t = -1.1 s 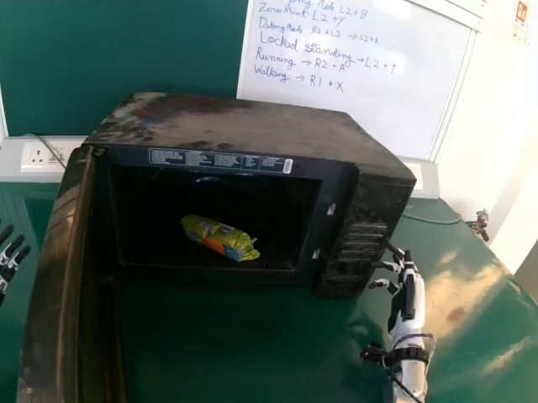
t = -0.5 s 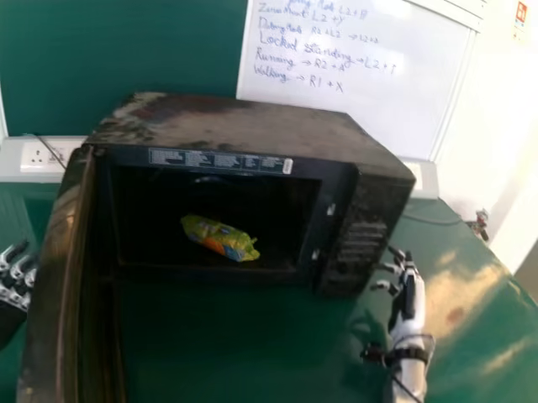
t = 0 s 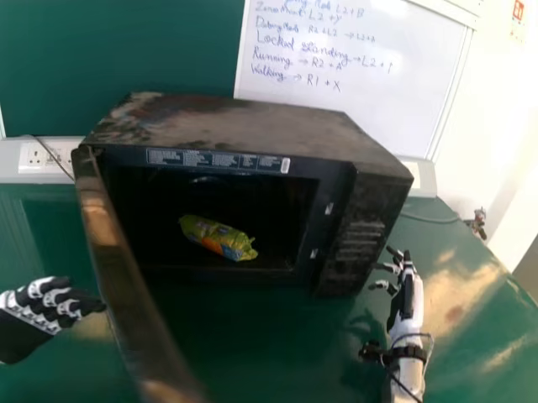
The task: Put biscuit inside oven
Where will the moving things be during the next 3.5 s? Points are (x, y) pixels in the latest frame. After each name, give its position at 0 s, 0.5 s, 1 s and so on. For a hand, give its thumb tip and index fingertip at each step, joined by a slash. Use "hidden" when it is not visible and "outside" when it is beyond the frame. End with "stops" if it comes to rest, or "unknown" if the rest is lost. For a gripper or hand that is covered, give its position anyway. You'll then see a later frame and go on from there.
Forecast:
black microwave door: (134, 312) (182, 301) (198, 294) (206, 283) (213, 271) (220, 259) (221, 258) (217, 228)
left robot hand: (82, 312)/(104, 306) (92, 317)/(115, 313) (101, 307)/(123, 305) (127, 303)/(149, 300) (157, 302)/(180, 297) (187, 301)/(211, 295) (181, 277)/(203, 266) (190, 252)/(209, 234)

